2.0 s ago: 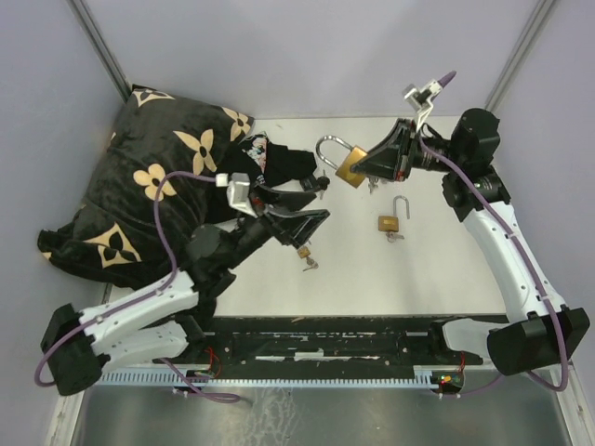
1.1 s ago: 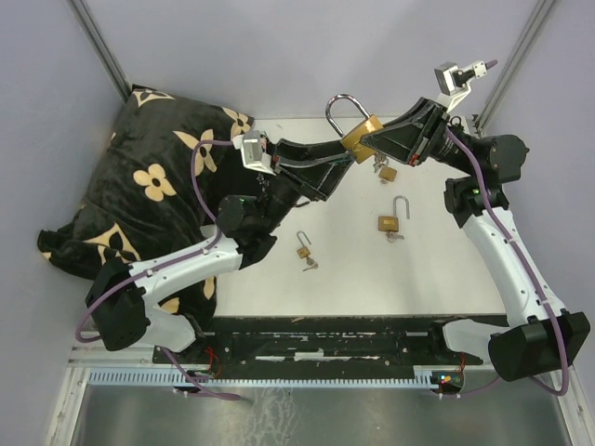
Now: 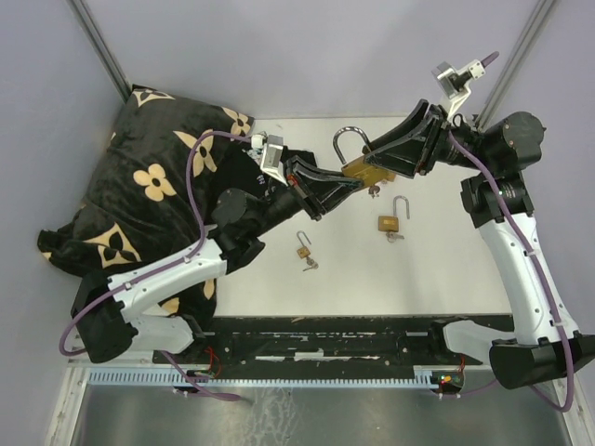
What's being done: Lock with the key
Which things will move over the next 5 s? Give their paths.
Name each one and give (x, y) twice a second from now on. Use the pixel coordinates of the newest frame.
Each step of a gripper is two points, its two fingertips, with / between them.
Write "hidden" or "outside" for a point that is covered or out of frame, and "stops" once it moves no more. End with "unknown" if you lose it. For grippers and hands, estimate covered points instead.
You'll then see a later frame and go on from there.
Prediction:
large brass padlock: (361, 163) (362, 176) (365, 180) (363, 186) (363, 180) (362, 179) (362, 186) (362, 185) (360, 214) (356, 259) (359, 266)
large silver keys: (375, 190) (366, 215) (365, 218) (363, 217) (360, 222) (360, 219) (362, 218) (359, 223) (352, 240) hidden hidden
robot's left gripper: (361, 177)/(361, 177) (359, 191)/(359, 191) (361, 194)/(361, 195) (360, 189)/(362, 198) (364, 184)/(366, 195) (365, 194)/(366, 203) (367, 195)/(368, 203) (366, 198)/(366, 200) (360, 224)/(361, 227) (351, 265)/(352, 267) (354, 272)/(355, 275)
robot's right gripper: (365, 154)/(364, 145) (366, 181)/(364, 167) (368, 192)/(368, 184) (366, 189)/(366, 188) (364, 185)/(364, 185) (364, 183)/(364, 183) (364, 191)/(364, 190) (365, 190)/(365, 183) (377, 220)/(380, 194) (392, 242)/(392, 213) (388, 259)/(387, 234)

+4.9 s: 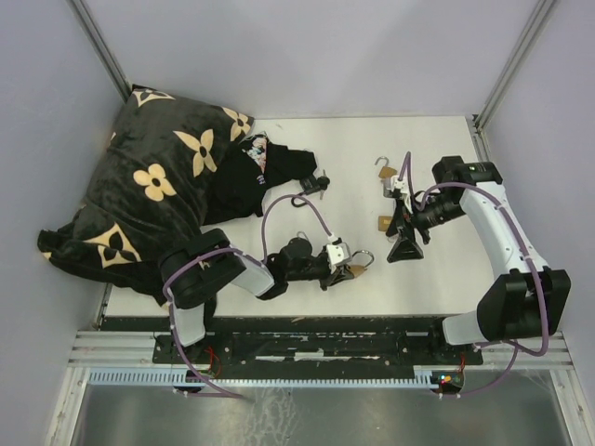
robot's right gripper: (388, 259)/(387, 235) (386, 259)/(380, 235) (370, 260)/(369, 241) (367, 258)/(366, 256) (366, 260)/(366, 260) (367, 260)/(367, 260) (366, 259)/(366, 259) (366, 260)/(365, 260) (363, 258)/(363, 257) (361, 259)/(361, 258) (357, 254)/(357, 253)

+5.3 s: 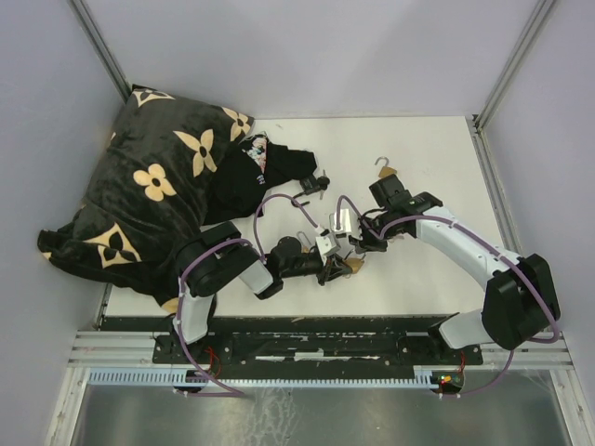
large brass padlock: (355, 262) (354, 263) (354, 264) (355, 265) (356, 263) (356, 251) (355, 222) (351, 186) (351, 181) (350, 181) (322, 159)
large silver keys: hidden hidden hidden hidden hidden (353, 265) (356, 246) (362, 212) stops
robot's left gripper: (352, 266)/(352, 269) (351, 267)/(352, 270) (351, 268)/(352, 271) (351, 268)/(352, 271) (352, 266)/(353, 269) (352, 263)/(353, 265) (347, 231)/(348, 231) (356, 192)/(357, 192) (357, 189)/(357, 189) (357, 189)/(357, 190) (333, 166)/(334, 167)
robot's right gripper: (357, 254)/(357, 254) (356, 259)/(356, 259) (356, 263)/(355, 262) (355, 266)/(354, 263) (372, 265)/(375, 238) (377, 231)/(390, 209) (377, 229)/(384, 209) (363, 214)/(368, 205) (359, 208)/(359, 203) (359, 204)/(359, 204) (357, 209)/(357, 209)

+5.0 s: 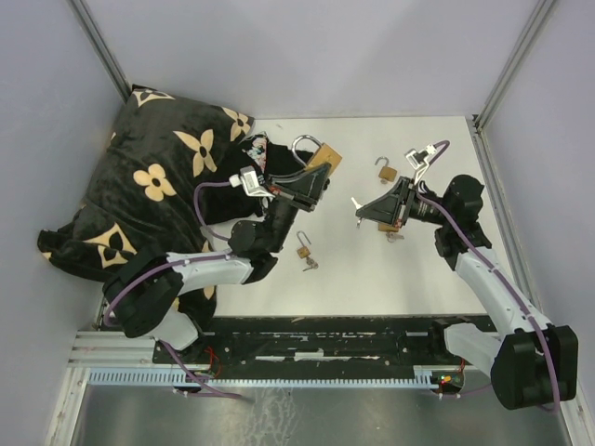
large brass padlock: (319, 157) (300, 205) (281, 229) (267, 238) (260, 240) stops
large silver keys: (358, 212) (367, 222) (366, 228) (363, 231) (360, 232) (359, 232) (352, 235) (321, 240) (275, 239) stops
robot's left gripper: (327, 162)/(328, 162) (309, 203)/(311, 203) (276, 240)/(278, 240) (269, 245)/(271, 244) (262, 247)/(264, 246) (248, 239)/(260, 233) (229, 226)/(246, 218) (227, 213)/(250, 213) (202, 220)/(231, 221) (198, 221)/(228, 222) (224, 226)/(248, 233)
robot's right gripper: (357, 210)/(357, 210) (368, 219)/(368, 219) (367, 229)/(367, 229) (362, 230)/(362, 230) (360, 230)/(360, 230) (360, 231)/(360, 231) (356, 234)/(356, 234) (317, 231)/(317, 231) (276, 238)/(276, 238) (272, 230)/(275, 229) (282, 226)/(290, 217)

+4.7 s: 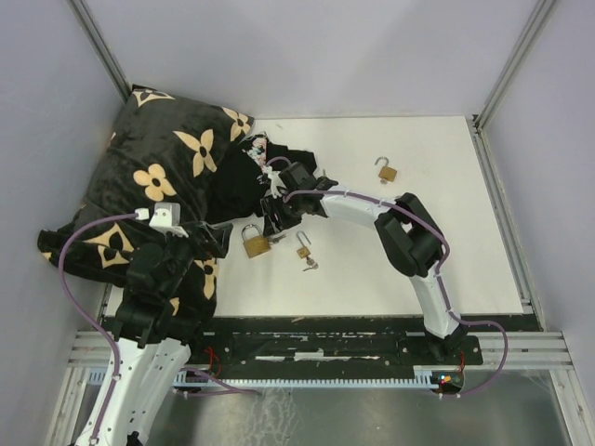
small brass padlock: (303, 247) (303, 247) (303, 247) (303, 247) (303, 247) hidden hidden hidden hidden (327, 257) (335, 271)
small silver keys: (311, 265) (311, 265) (311, 265) (311, 265) (311, 265) (311, 265) (311, 265) (308, 266) (304, 272) (314, 278) (316, 293)
robot's left gripper: (201, 221)/(230, 223) (245, 243)/(257, 244) (257, 253)/(270, 246) (282, 236)/(301, 231) (290, 237)/(309, 233) (290, 246)/(308, 242) (292, 251)/(308, 248) (295, 251)/(306, 249) (294, 253)/(303, 252) (319, 257)/(326, 261) (327, 272)/(329, 276)
robot's right gripper: (266, 234)/(278, 229) (325, 221)/(330, 206) (344, 236)/(351, 221) (349, 228)/(359, 213) (353, 220)/(364, 207) (354, 218)/(365, 205) (353, 218)/(364, 206) (353, 218)/(364, 206) (353, 218)/(363, 206) (350, 234)/(355, 218) (358, 262)/(353, 234)

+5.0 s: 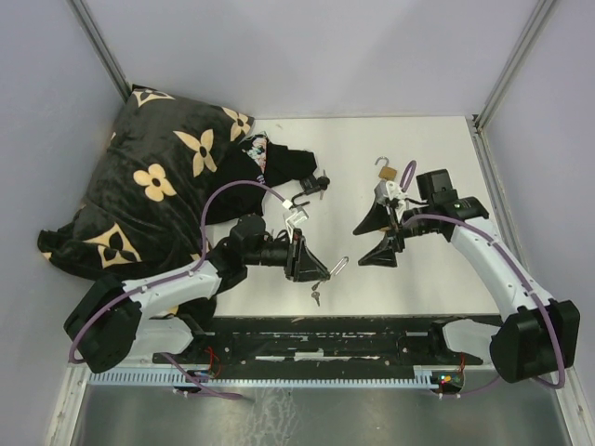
small silver keys: (316, 293) (315, 291) (314, 292) (314, 293) (314, 289) (314, 283) (314, 276) hidden hidden (311, 282) hidden
robot's left gripper: (327, 271)/(329, 275) (329, 276)/(330, 281) (329, 277)/(330, 282) (330, 277)/(330, 282) (329, 271)/(331, 284) (298, 240)/(309, 263) (310, 254)/(323, 282) (324, 255)/(331, 269) (328, 260)/(331, 269) (330, 268)/(331, 271) (329, 273)/(329, 276)
robot's right gripper: (358, 262)/(353, 233) (354, 276)/(346, 253) (349, 274)/(345, 266) (347, 272)/(345, 269) (348, 266)/(348, 266) (347, 260)/(347, 260) (346, 256)/(346, 256) (345, 255)/(345, 255) (345, 254)/(345, 254) (345, 255)/(345, 255) (342, 261)/(342, 261)

